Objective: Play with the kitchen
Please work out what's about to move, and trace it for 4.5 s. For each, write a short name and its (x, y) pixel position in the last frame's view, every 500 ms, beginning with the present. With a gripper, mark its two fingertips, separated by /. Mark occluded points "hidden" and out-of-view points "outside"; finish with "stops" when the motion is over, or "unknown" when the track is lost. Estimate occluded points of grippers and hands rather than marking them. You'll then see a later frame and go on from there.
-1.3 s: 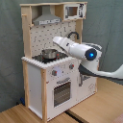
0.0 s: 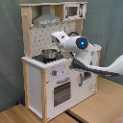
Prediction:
gripper: (53, 41)/(60, 51) (54, 43)/(60, 53) (55, 45)/(61, 55) (55, 45)/(61, 55) (55, 44)/(60, 54) (54, 45)/(59, 53) (53, 47)/(58, 55) (51, 50)/(56, 57) (50, 50)/(55, 57) (48, 52)/(53, 58)

